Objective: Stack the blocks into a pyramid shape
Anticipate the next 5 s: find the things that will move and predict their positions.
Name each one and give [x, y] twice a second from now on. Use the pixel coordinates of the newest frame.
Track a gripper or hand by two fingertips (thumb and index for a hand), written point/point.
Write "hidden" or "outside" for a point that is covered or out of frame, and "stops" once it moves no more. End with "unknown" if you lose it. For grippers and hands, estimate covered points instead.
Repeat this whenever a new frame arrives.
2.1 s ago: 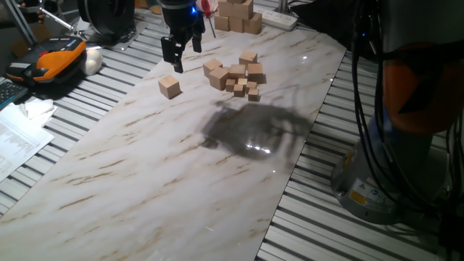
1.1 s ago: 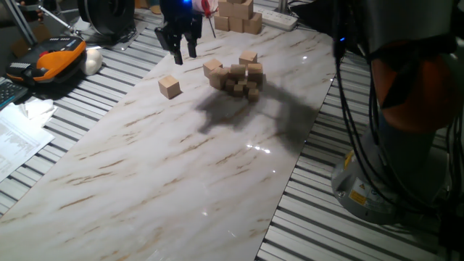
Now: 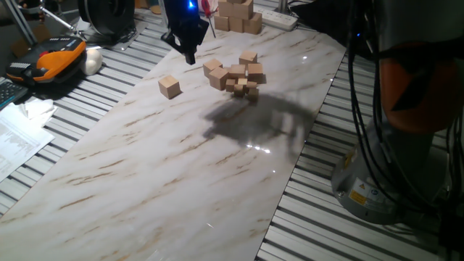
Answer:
gripper: [191, 62]/[191, 62] [188, 59]/[188, 59] [181, 58]/[184, 57] [175, 59]/[178, 57] [174, 56]/[176, 55] [174, 56]/[176, 55] [173, 55]/[176, 54] [174, 54]/[174, 54] [174, 54]/[174, 54] [170, 55]/[170, 55] [163, 56]/[163, 56]

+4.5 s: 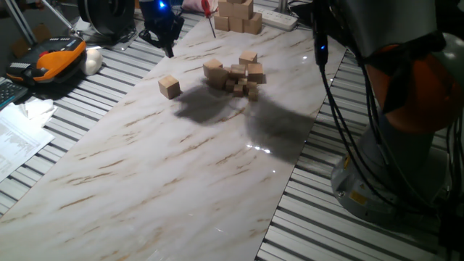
gripper: [170, 55]/[170, 55] [163, 56]/[163, 56] [159, 66]/[162, 65] [160, 72]/[163, 70] [160, 76]/[167, 72] [158, 78]/[171, 72] [158, 80]/[171, 74] [155, 82]/[174, 74] [157, 86]/[174, 77] [159, 88]/[172, 81] [157, 88]/[168, 81]

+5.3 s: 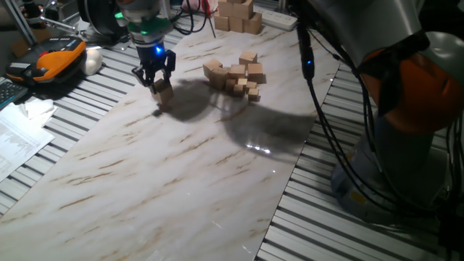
large wooden cube: [162, 91] [164, 93] [165, 94] [167, 95] [172, 110] [178, 125] [186, 131] [190, 134] stops
large wooden cube: [219, 78] [219, 78] [219, 78] [219, 78] [219, 78] [219, 78] [219, 78] [219, 78] [220, 79] [218, 75] [202, 69]
gripper: [154, 91]/[166, 84] [159, 93]/[171, 87] [159, 94]/[171, 87] [159, 94]/[171, 87] [163, 107]/[175, 100] [170, 124]/[182, 116] [180, 131]/[189, 121] [184, 133]/[193, 123] [184, 136]/[193, 126] [183, 136]/[193, 125] [179, 133]/[191, 123]

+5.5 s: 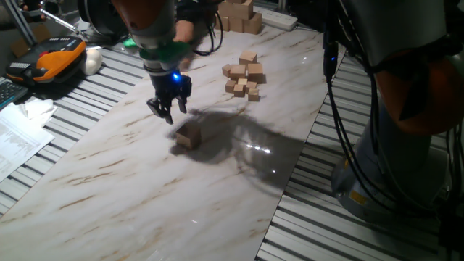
large wooden cube: [183, 62] [182, 71] [181, 79] stops
large wooden cube: [248, 60] [243, 59] [238, 57] [205, 59] [183, 60] stops
large wooden cube: [237, 73] [237, 73] [237, 73] [237, 73] [237, 73] [229, 71] [204, 71] [198, 71] stops
large wooden cube: [255, 73] [255, 73] [255, 73] [255, 73] [255, 73] [255, 73] [255, 73] [249, 72] [241, 71] [215, 74] [215, 74]
small wooden cube: [228, 70] [228, 70] [228, 70] [228, 70] [241, 62] [255, 63] stops
human hand: [190, 56]/[179, 61] [212, 55]/[201, 61] [234, 53]/[224, 61] [235, 61]/[228, 68] [245, 60]/[238, 65] [224, 54]/[215, 63] [231, 59]/[224, 68] [246, 60]/[236, 69] [247, 66]/[238, 75] [216, 52]/[210, 62] outside
gripper: [170, 121]/[182, 112] [161, 104]/[174, 95] [160, 93]/[172, 85] [163, 83]/[174, 75] [165, 78]/[176, 70] [167, 77]/[175, 73] [164, 77]/[176, 70] [168, 70]/[180, 63] [173, 71]/[191, 64] [172, 75]/[192, 69] [171, 76]/[191, 72]

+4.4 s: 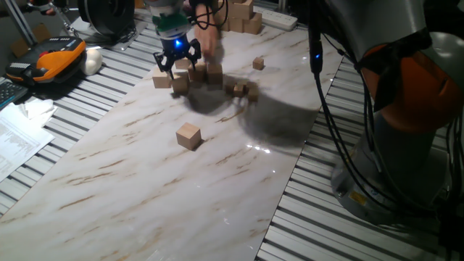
large wooden cube: [181, 82] [181, 82] [181, 82] [183, 81] [182, 81] [181, 78] [180, 82] [179, 86] [178, 91] [177, 102] [177, 106]
gripper: [173, 76]/[192, 69] [171, 76]/[191, 71] [170, 78]/[191, 76] [175, 80]/[190, 78] [173, 77]/[188, 75] [172, 77]/[187, 74] [170, 86]/[185, 81] [170, 90]/[184, 83] [171, 90]/[183, 83] [170, 102]/[183, 94] [172, 113]/[184, 105]

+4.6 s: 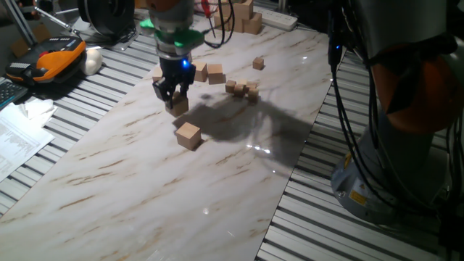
large wooden cube: [177, 104] [178, 106] [178, 109] [178, 112] [174, 122] [172, 129] stops
gripper: [170, 105]/[182, 98] [172, 114]/[185, 106] [173, 111]/[185, 103] [173, 112]/[184, 103] [167, 119]/[178, 110] [165, 130]/[176, 120] [167, 130]/[178, 120] stops

